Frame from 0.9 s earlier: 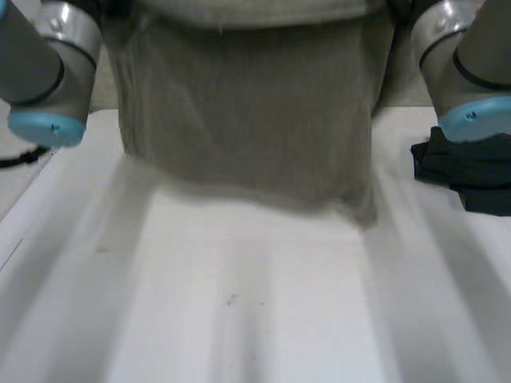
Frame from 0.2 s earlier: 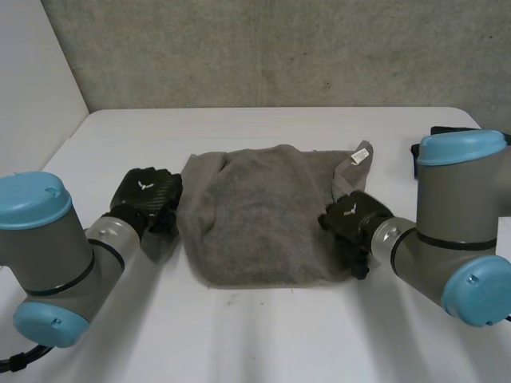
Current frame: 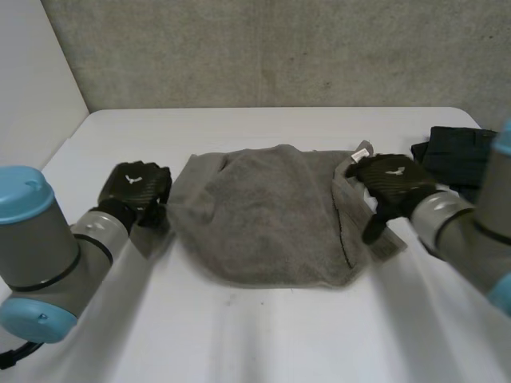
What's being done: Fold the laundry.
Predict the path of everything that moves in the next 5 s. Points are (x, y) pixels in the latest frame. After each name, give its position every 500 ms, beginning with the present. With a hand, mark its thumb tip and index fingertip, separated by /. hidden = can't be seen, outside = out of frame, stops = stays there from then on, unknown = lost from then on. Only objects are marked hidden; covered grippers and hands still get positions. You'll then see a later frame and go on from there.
grey towel: (267, 216) (260, 214) (258, 214) (255, 203) (276, 247) (248, 28) (245, 152) (248, 246) (255, 225) (266, 215) (266, 217)
left robot hand: (159, 217)/(166, 202) (141, 206)/(146, 190) (142, 208)/(147, 192) (125, 207)/(132, 190) (133, 254)/(141, 235) outside (145, 198)/(149, 177) (127, 290)/(134, 273) (132, 216)/(141, 193) (142, 194)/(152, 145) (143, 204)/(161, 143)
right robot hand: (367, 239)/(349, 172) (376, 288)/(350, 235) (365, 270)/(350, 235) (408, 211)/(393, 188) (406, 251)/(391, 236) outside (343, 199)/(329, 177) (390, 273)/(371, 255) (382, 207)/(367, 187) (383, 169)/(363, 127) (398, 180)/(378, 128)

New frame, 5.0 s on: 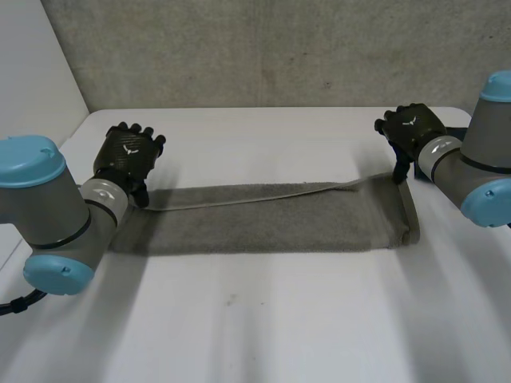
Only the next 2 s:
grey towel: (266, 217) (266, 217) (256, 215) (254, 215) (260, 215)
left robot hand: (143, 204)/(161, 143) (141, 219)/(161, 164) (130, 179)/(143, 127) (137, 198)/(149, 140) (141, 207)/(152, 146)
right robot hand: (398, 180)/(378, 128) (400, 232)/(376, 176) (408, 249)/(382, 188) (412, 252)/(393, 204) (442, 231)/(431, 206)

